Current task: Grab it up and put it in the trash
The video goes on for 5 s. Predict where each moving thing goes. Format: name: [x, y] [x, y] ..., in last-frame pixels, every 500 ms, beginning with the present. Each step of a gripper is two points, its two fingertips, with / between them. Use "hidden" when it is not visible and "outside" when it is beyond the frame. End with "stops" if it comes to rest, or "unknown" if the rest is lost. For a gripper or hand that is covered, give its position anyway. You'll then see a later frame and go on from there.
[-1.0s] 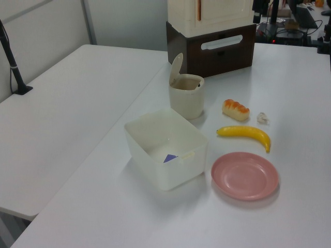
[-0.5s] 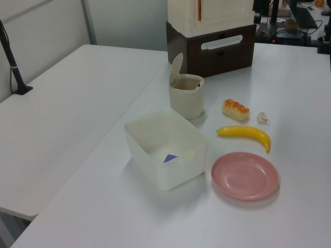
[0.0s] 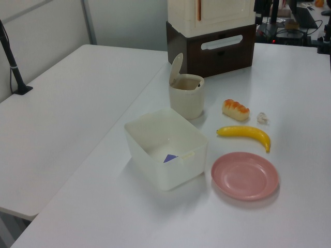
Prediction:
gripper: [266, 15]/[259, 23] [268, 13]/[260, 23] [268, 13]/[260, 23] [271, 22]/[264, 32] [268, 49]/[264, 62] [270, 70]/[267, 85] [269, 89]/[269, 105] [264, 105]/[265, 123] [266, 105]/[266, 122] [267, 112]/[268, 121] [267, 115]/[267, 115]

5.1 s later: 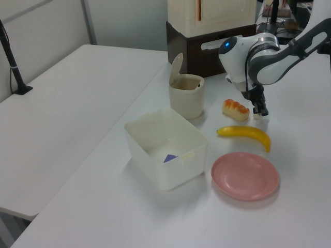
crumpled white paper ball: [259, 114] [252, 97] [231, 72] [208, 64] [191, 65] [189, 68] hidden hidden hidden hidden hidden
gripper: [266, 114]/[266, 114] [260, 96]/[260, 97] [239, 71]/[239, 71] [210, 66]/[210, 66] [196, 63]/[195, 63] [194, 77]/[194, 78] [192, 81]/[190, 83] [200, 70]/[184, 79] [218, 38]/[200, 44] [267, 4]/[249, 11] [274, 1]/[256, 7]

